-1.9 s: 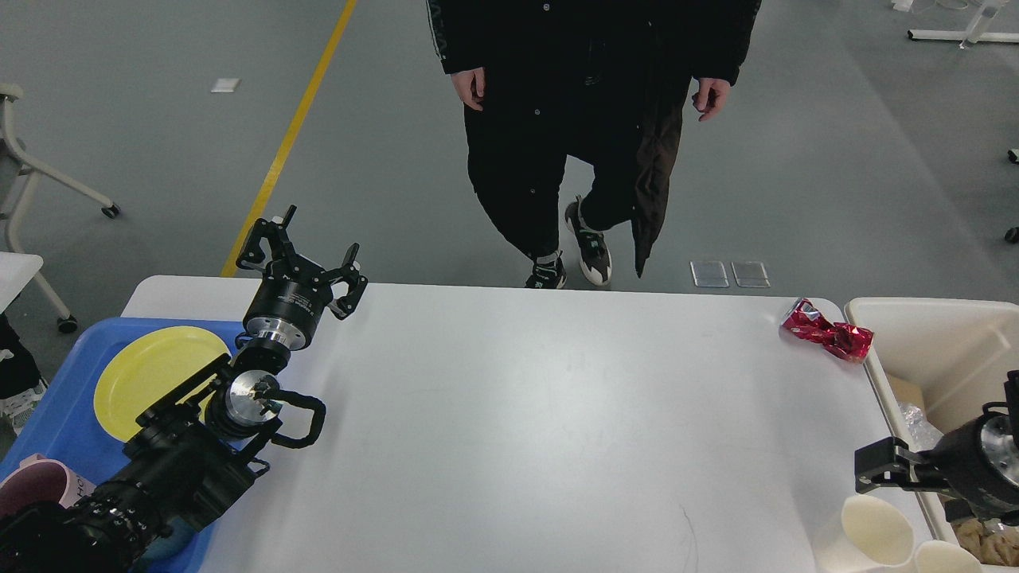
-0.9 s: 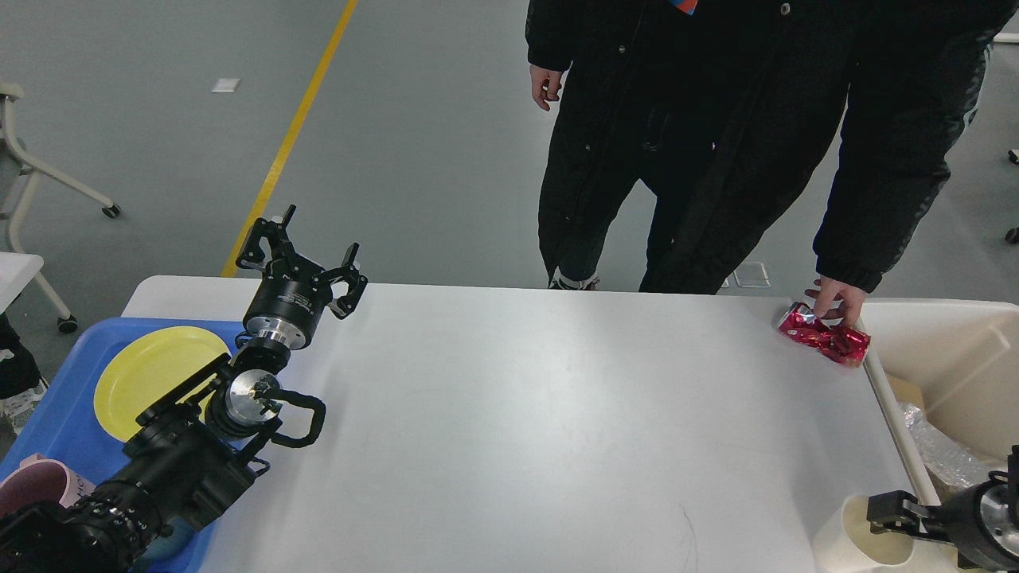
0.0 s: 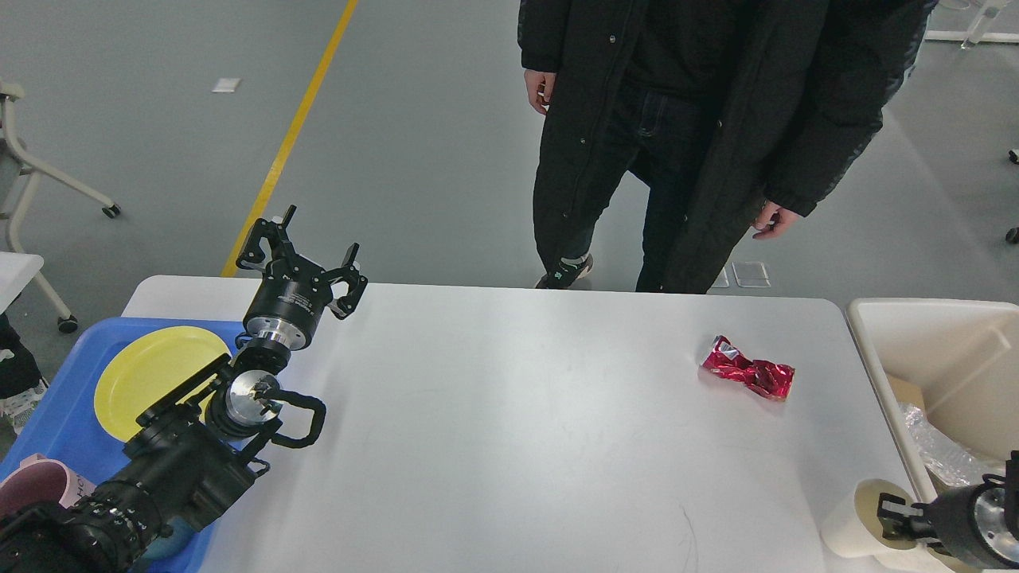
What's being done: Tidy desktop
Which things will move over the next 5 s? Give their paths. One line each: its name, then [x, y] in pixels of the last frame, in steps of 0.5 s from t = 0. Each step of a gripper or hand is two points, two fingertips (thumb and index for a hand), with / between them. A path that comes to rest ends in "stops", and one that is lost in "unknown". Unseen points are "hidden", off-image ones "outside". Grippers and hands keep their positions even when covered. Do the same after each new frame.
white paper cup: [868, 519] [746, 346] [872, 350] [982, 414] [931, 423] [910, 416] [908, 410] [908, 409] [908, 409] hidden hidden
white paper cup: [927, 552] [816, 366] [938, 369] hidden [958, 463] [931, 439] [923, 432] [923, 431] [923, 431] hidden hidden
hand on the left: [549, 100]/[545, 113] [515, 89]/[513, 102] [535, 48]/[532, 61] [541, 15]/[538, 28] outside outside outside [535, 2]/[532, 11] [543, 8]/[541, 21] [529, 6]/[527, 19] [519, 5]/[518, 18]
hand on the right: [756, 224]/[756, 237] [723, 112]/[721, 122] [706, 88]/[704, 99] [708, 56]/[707, 66] [665, 37]/[666, 48] [645, 30]/[645, 42] [662, 35]/[662, 46] [686, 56]/[685, 65] [691, 68]/[689, 78] [680, 65]/[680, 75] [672, 64]/[672, 73]
robot's right gripper: [887, 534]/[887, 534] [783, 363]/[783, 363] [893, 358]/[893, 358] outside [970, 418]/outside [938, 354]/[1009, 385] [783, 191]/[846, 199] [700, 256]/[758, 254] [740, 360]/[780, 321] [728, 386]/[759, 345] [734, 388]/[760, 344]

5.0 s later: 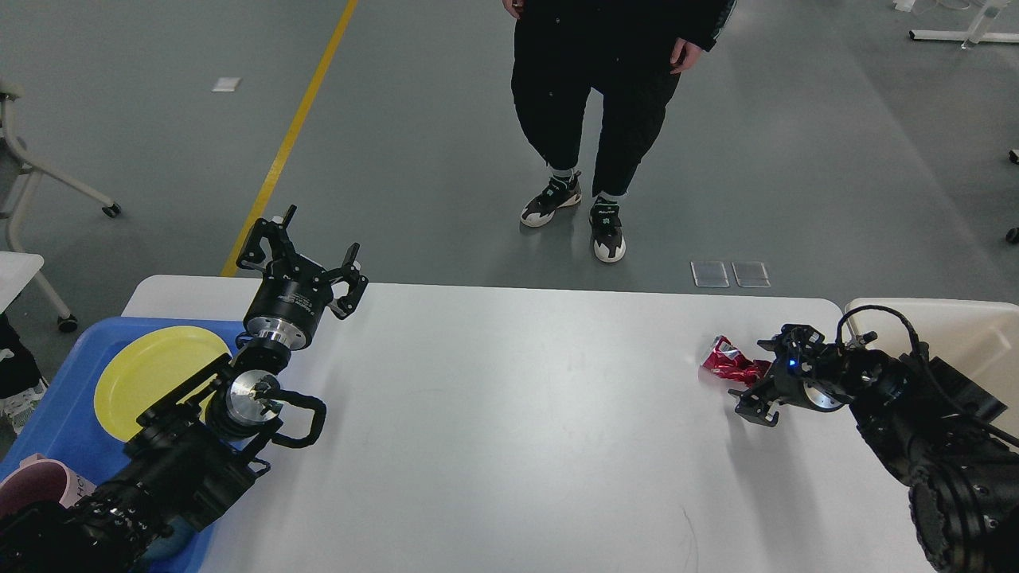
crushed red can: [748, 371] [751, 374] [756, 362] [767, 291] [736, 200] [705, 180] [812, 268] [899, 343] [999, 401] [955, 470] hidden
hand on the left: [519, 5]/[517, 18] [514, 6]/[513, 19] [517, 8]/[515, 20] [519, 9]/[517, 22] [522, 8]/[520, 21] [528, 9]/[525, 22] [541, 11]/[538, 24] [553, 4]/[548, 17] [549, 0]/[545, 6] [545, 0]/[541, 8] outside
hand on the right: [672, 64]/[672, 73] [669, 61]/[669, 72] [671, 61]/[671, 72] [671, 61]/[672, 70] [673, 64]/[673, 74] [682, 69]/[680, 80] [694, 77]/[691, 87] [701, 79]/[698, 89] [694, 78]/[692, 88] [693, 74]/[691, 84] [640, 50]/[641, 62]
robot's right gripper: [734, 389]/[760, 344] [755, 394]/[769, 368] [763, 374]/[763, 374] [778, 309]/[778, 309] [734, 219]/[734, 219] [699, 192]/[699, 192] [777, 240]/[777, 240] [873, 361]/[873, 361] [1006, 406]/[1006, 406] [967, 431]/outside [970, 368]/outside

